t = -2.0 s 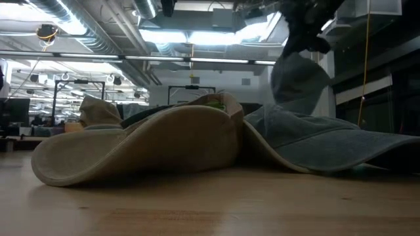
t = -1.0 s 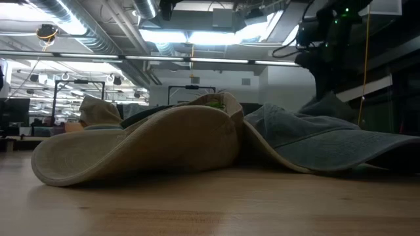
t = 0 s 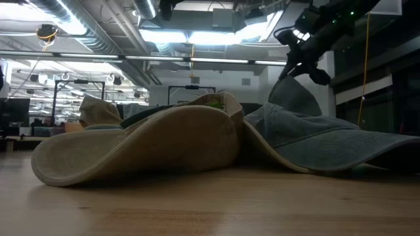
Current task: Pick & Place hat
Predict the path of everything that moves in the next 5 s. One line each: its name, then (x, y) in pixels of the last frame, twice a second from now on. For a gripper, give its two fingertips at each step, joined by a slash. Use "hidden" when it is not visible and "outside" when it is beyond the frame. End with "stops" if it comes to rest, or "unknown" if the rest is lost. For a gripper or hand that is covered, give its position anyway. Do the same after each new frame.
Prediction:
grey baseball cap: (295, 105) (308, 111) (321, 111) (327, 113) (331, 123) stops
robot's left gripper: outside outside outside outside outside outside (210, 2)/outside (208, 3)/outside (207, 1)/outside (194, 19)/(194, 4) (188, 11)/outside
robot's right gripper: (280, 79)/(281, 80) (299, 91)/(301, 92) (319, 88)/(321, 89) (324, 89)/(329, 91) (321, 88)/(334, 93) (314, 52)/(321, 65) (297, 24)/(297, 42) (363, 0)/(350, 28) outside outside outside

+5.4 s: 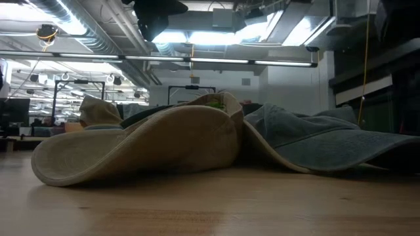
blue-grey baseball cap: (329, 139) (328, 138) (321, 136) (316, 137) stops
robot's left gripper: (186, 9)/outside (177, 25)/(173, 6) (174, 34)/(171, 16) (174, 34)/(172, 16) (174, 35)/(173, 18) (175, 35)/(173, 18) (181, 44)/(182, 31) (182, 47)/(185, 38) (183, 49)/(186, 41) stops
robot's right gripper: outside outside outside/(402, 151) (370, 89)/(360, 89) (294, 72)/(295, 70) (284, 93)/(285, 88) (278, 103)/(274, 96) (281, 118)/(276, 113) (277, 117)/(276, 116) (281, 119)/(280, 118) (285, 122)/(279, 118)

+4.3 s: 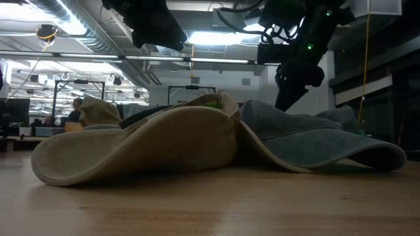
blue-grey baseball cap: (316, 137) (316, 137) (318, 138) (318, 141) (318, 140) (319, 139) (319, 138) (319, 138) (319, 137) (317, 131) (294, 98)
robot's left gripper: (183, 49)/(186, 42) (183, 49)/(186, 42) (183, 50)/(186, 43) (183, 50)/(186, 43) (182, 50)/(186, 43) (182, 50)/(186, 43) (182, 50)/(186, 43) (182, 50)/(186, 43) (182, 50)/(186, 43) (187, 44)/(190, 37) (205, 9)/outside
robot's right gripper: (275, 116)/(275, 116) (284, 120)/(281, 117) (285, 142)/(278, 134) (284, 146)/(283, 146) (287, 125)/(287, 124) (297, 95)/(296, 95) (320, 98)/(316, 102) (322, 122)/(321, 126) (323, 127)/(323, 127) (322, 111)/(322, 111) (291, 55)/(291, 55)

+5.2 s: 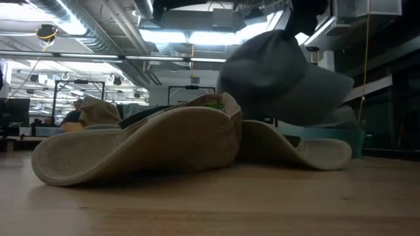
blue-grey baseball cap: (281, 80) (266, 69) (265, 67) (262, 62) (260, 61) (256, 59) (229, 43) (209, 34) (195, 25) (181, 15) (167, 5)
robot's left gripper: (208, 1)/outside (219, 7)/outside (227, 34)/(237, 20) (234, 50)/(242, 33) (238, 40)/(240, 30) (238, 24)/(238, 22) outside outside outside outside outside
robot's right gripper: (284, 40)/(284, 41) (273, 32)/(273, 32) (271, 30)/(271, 30) (265, 25)/(265, 25) (264, 24)/(264, 24) (264, 24)/(264, 24) (267, 15)/(266, 21) (279, 15)/(277, 32) (277, 27)/(276, 44) outside outside

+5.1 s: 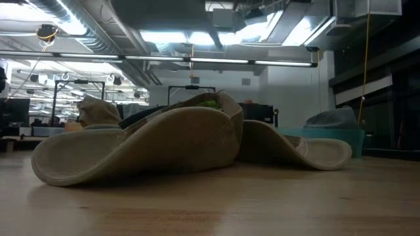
blue-grey baseball cap: (164, 3) (180, 3) (197, 3) (239, 29) (281, 47) (297, 64) (301, 69) (301, 67) (300, 69) (295, 77) (293, 82)
robot's right gripper: outside outside outside outside outside (284, 31)/(284, 32) (293, 38)/(294, 38) (294, 36)/(294, 36) (294, 36)/(294, 36) (294, 41)/(295, 41) (300, 39)/(300, 39)

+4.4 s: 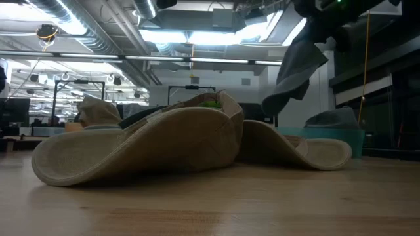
blue-grey baseball cap: (295, 75) (293, 81) (291, 87) (289, 92) (295, 101) (301, 110) (306, 116) (308, 118) stops
robot's right gripper: (293, 42)/(293, 43) (300, 39)/(300, 39) (296, 47)/(296, 47) (285, 63)/(286, 63) (290, 76)/(290, 76) (301, 94)/(302, 94) (310, 102)/(310, 102) (308, 107)/(309, 108) (301, 98)/(310, 105) (313, 72)/(321, 78) (302, 31)/(301, 43)

